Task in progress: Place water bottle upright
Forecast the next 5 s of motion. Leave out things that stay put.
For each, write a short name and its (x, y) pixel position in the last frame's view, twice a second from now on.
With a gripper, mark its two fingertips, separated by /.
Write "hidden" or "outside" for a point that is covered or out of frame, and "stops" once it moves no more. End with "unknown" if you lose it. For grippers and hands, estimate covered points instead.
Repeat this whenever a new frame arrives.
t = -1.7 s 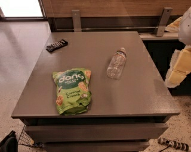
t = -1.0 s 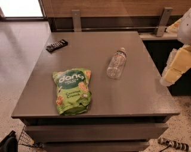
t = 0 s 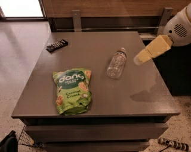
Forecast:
robot gripper: (136, 61)/(167, 40) (127, 55)/(163, 46) (124, 53)/(161, 48) (122, 52)/(161, 50) (116, 50)/(160, 52) (108, 47)/(152, 52) (104, 47)/(147, 55) (101, 49)/(143, 59) (101, 53)/(141, 65) (106, 61)/(133, 69) (109, 63)/(129, 69)

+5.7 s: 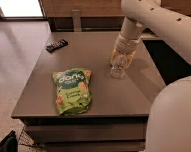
clear plastic water bottle: (120, 63) (123, 56) (129, 42) (130, 33) (130, 27) (131, 29) (130, 33) (127, 32) (125, 29) (121, 27) (122, 28)
robot gripper: (112, 64)/(127, 68) (114, 56)/(130, 60) (119, 42)/(135, 47) (120, 34)/(136, 37) (121, 29)/(136, 30) (122, 33)/(134, 31) (121, 39)/(131, 33) (118, 39)/(127, 31) (117, 37)/(125, 28) (113, 36)/(122, 26) (114, 38)/(124, 27)

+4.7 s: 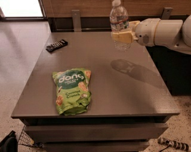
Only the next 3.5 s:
clear plastic water bottle: (120, 27) (123, 30) (124, 33) (123, 38) (121, 44) (123, 47) (126, 49) (125, 49)
robot gripper: (112, 36)/(121, 25) (115, 39)/(124, 28) (116, 41)/(126, 31) (115, 44)/(125, 36) (113, 48)/(123, 41) (115, 52)/(125, 44) (118, 54)/(128, 46) (117, 54)/(127, 46)

